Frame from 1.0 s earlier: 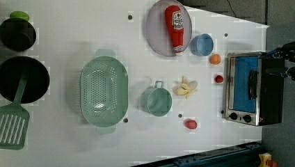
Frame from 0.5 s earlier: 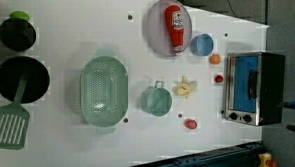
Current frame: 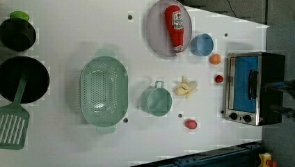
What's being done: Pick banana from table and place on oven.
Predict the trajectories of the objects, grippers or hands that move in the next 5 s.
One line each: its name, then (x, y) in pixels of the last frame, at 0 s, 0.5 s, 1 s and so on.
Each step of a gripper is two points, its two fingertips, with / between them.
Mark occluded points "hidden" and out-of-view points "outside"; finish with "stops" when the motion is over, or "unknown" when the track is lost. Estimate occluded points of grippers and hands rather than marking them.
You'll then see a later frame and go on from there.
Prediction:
peeled toy banana: (186, 88) (186, 88) (186, 88) (188, 87) (190, 86) (193, 84) (234, 74) (267, 82) (293, 93) (281, 96) (276, 94)
robot gripper: (263, 86)/(270, 107) (229, 86)/(237, 104) (195, 85)/(205, 101) (187, 85)/(196, 97) (187, 84)/(195, 94) (186, 83)/(193, 90) (226, 72)/(234, 80) outside outside (275, 93)/(283, 103) (278, 77)/(285, 90)

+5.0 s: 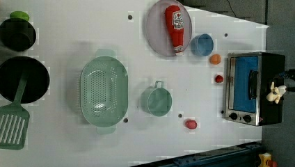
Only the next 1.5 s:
robot gripper: (279, 75)/(286, 89) (277, 78)/(284, 96) (276, 82)/(283, 102) (274, 85)/(281, 109)

